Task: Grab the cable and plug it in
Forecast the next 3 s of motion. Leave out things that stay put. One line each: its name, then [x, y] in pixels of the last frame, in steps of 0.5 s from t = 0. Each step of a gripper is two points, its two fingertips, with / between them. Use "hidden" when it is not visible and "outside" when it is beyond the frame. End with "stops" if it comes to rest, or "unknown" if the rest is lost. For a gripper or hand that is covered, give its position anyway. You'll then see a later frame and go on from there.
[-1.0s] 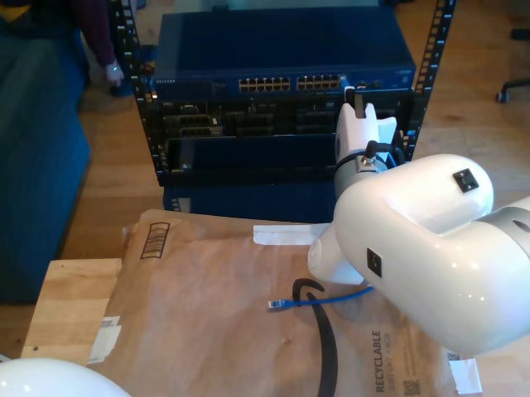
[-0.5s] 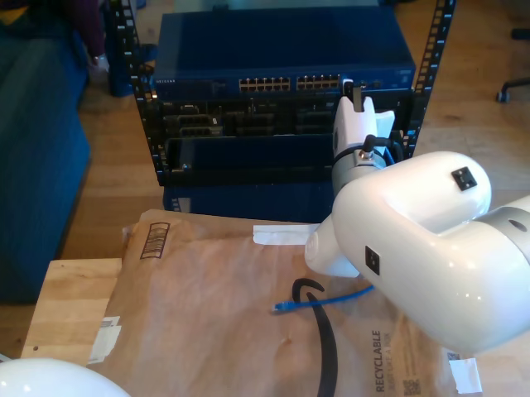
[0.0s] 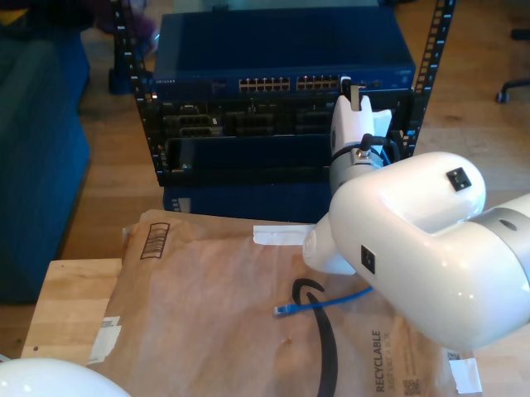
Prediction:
robot's right gripper: [344, 87]/[343, 91] [357, 106]/[356, 130] [420, 118]/[433, 159] outside outside outside outside

